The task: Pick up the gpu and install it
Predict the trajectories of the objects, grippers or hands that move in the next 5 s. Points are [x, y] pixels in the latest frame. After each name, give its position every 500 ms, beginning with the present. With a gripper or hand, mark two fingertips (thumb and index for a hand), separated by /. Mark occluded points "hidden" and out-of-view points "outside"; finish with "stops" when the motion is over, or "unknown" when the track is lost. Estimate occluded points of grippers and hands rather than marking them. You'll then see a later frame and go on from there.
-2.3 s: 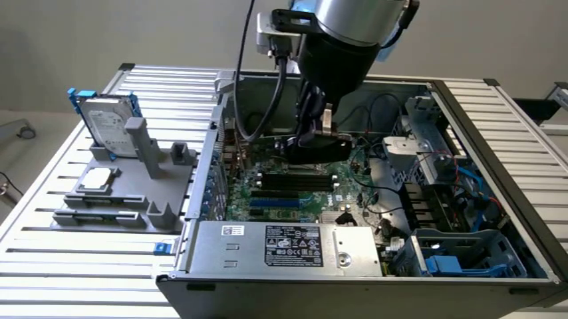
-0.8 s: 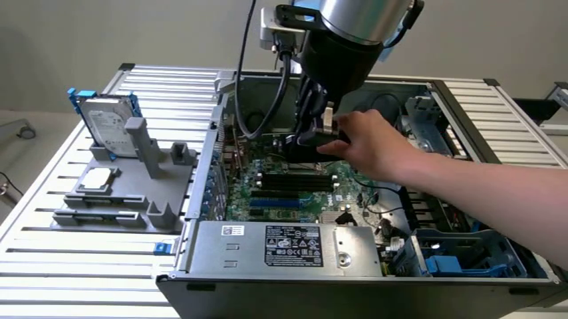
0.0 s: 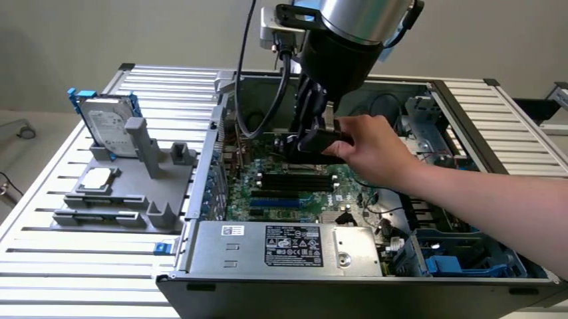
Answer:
gripper: [295, 136]/[297, 152] [294, 131]/[297, 156] [294, 129]/[297, 157] [293, 129]/[297, 157] [293, 129]/[296, 157] [295, 129]/[299, 157] [301, 130]/[306, 157] [306, 130]/[310, 157] stops

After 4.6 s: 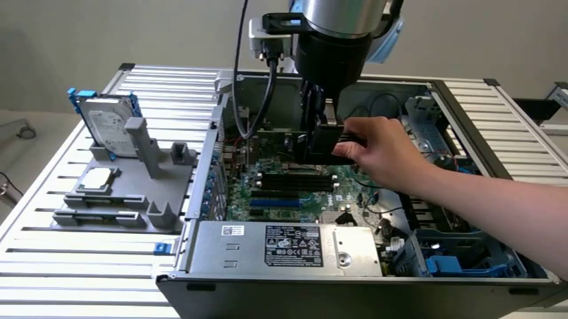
human hand: [333, 152]/[343, 123] [332, 152]/[343, 124] [331, 150]/[342, 125] [332, 148]/[341, 124] [337, 148]/[343, 126] [363, 160]/[361, 143] [388, 173]/[378, 160] [414, 185]/[396, 176] outside outside outside
gripper: [306, 130]/[310, 157] [306, 130]/[310, 157] [306, 135]/[309, 154] [307, 140]/[308, 150] [307, 140]/[308, 150] [307, 140]/[308, 150] [307, 140]/[308, 150] [307, 140]/[308, 150] [307, 140]/[308, 150] [307, 140]/[308, 150] [301, 140]/[302, 150]

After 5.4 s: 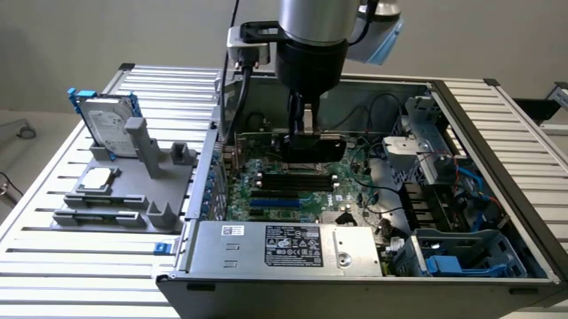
black graphics card: [295, 148] [292, 152] [289, 156] [287, 160] [285, 165] [283, 168] [283, 170] [282, 171] stops
gripper: [294, 143]/[296, 152] [292, 147]/[293, 156] [289, 151]/[289, 161] [287, 155]/[288, 164] [284, 159]/[284, 168] [283, 162]/[283, 172] [282, 165]/[282, 175] stops

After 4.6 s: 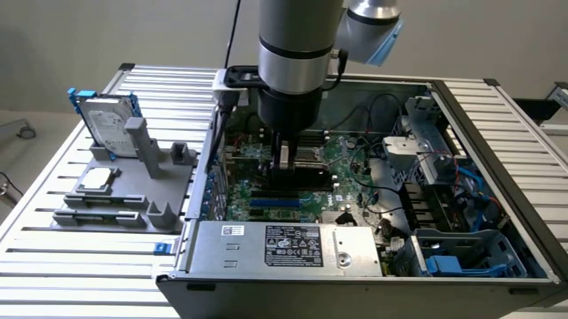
black graphics card: [281, 174] [281, 175] [281, 176] [280, 178] [279, 180] [278, 181] [277, 182] stops
gripper: [281, 168]/[280, 178] [281, 170]/[280, 179] [280, 171]/[280, 181] [280, 173]/[280, 183] [280, 175]/[279, 185] [279, 177]/[278, 186] [278, 178]/[277, 188] stops

